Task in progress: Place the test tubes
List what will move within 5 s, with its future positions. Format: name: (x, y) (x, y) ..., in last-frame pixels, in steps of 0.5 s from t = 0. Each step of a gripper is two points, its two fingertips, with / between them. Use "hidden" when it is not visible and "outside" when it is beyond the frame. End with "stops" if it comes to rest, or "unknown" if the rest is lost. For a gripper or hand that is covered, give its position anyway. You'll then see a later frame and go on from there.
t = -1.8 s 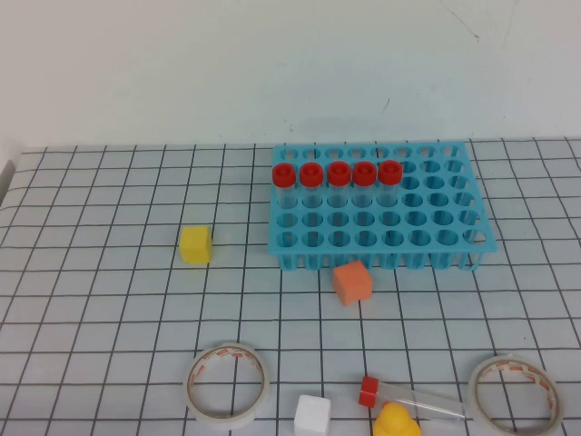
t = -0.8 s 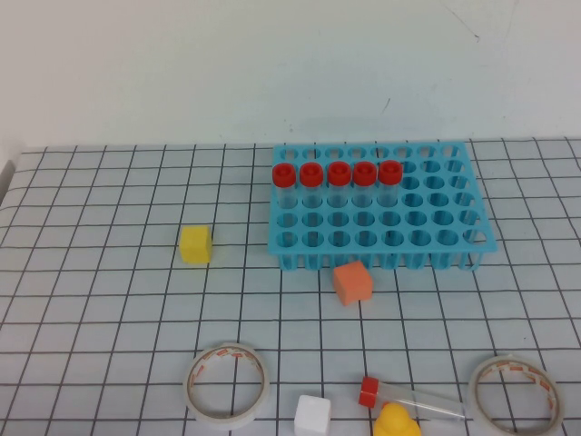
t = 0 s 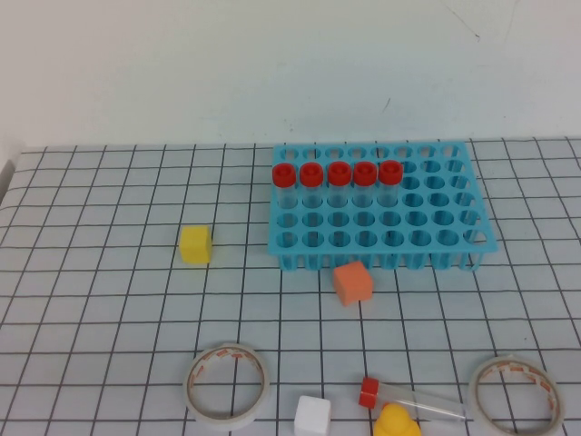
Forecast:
clear test tube with red cap: (412, 401) (412, 401) (412, 401) (412, 401) (412, 401) (404, 381) (361, 295) (294, 219) (238, 227) (215, 244) (212, 250)
left gripper: outside outside (34, 370)/(44, 373) (41, 370)/(52, 374) (41, 369)/(52, 372) (43, 367)/(54, 371) (40, 296)/(51, 301) (89, 226)/(103, 235) (164, 223)/(202, 235) (162, 205)/(225, 220) (172, 188)/(223, 205)
right gripper: outside outside (503, 381)/(501, 369) (454, 410)/(453, 370) (433, 419)/(435, 387) (421, 399)/(425, 375) (371, 320)/(382, 300) (298, 255)/(316, 231) (246, 272)/(263, 236) (228, 293)/(243, 251) (225, 300)/(240, 256)

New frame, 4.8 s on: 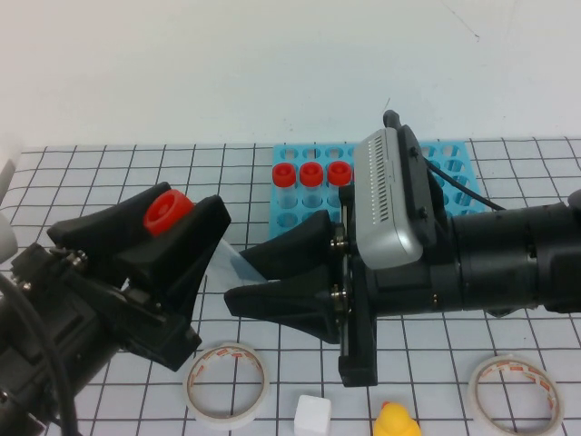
clear test tube with red cap: (211, 248) (215, 254) (240, 277) (303, 249) (392, 191) (432, 161) (422, 166) (414, 165) (417, 168) (416, 170) (414, 172)
left gripper: (166, 188)/(221, 203) (182, 190)/(228, 210) (221, 203)/(264, 233) (297, 182)/(336, 212) (393, 134)/(428, 161) (431, 113)/(463, 134) (421, 122)/(449, 139) (413, 123)/(441, 138) (417, 128)/(445, 143) (415, 130)/(442, 144) (412, 133)/(439, 145)
right gripper: (225, 299)/(239, 255) (230, 312)/(244, 261) (397, 404)/(409, 347) outside outside outside outside outside outside outside outside

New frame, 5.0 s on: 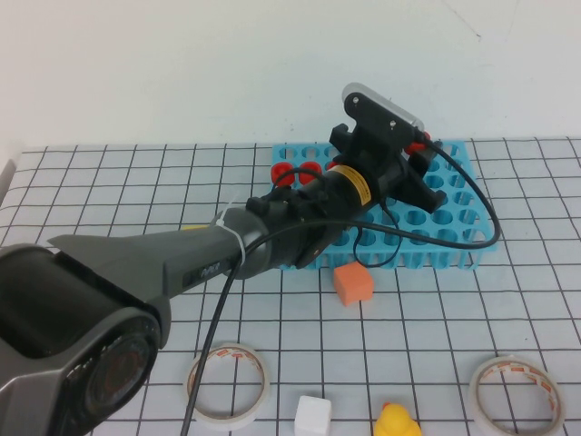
clear test tube with red cap: (414, 172) (412, 182) (412, 192) stops
left gripper: (412, 133)/(439, 145) (403, 142)/(437, 154) (388, 119)/(429, 126) outside outside (104, 259)/(118, 269) (69, 323)/(81, 332) outside outside outside outside

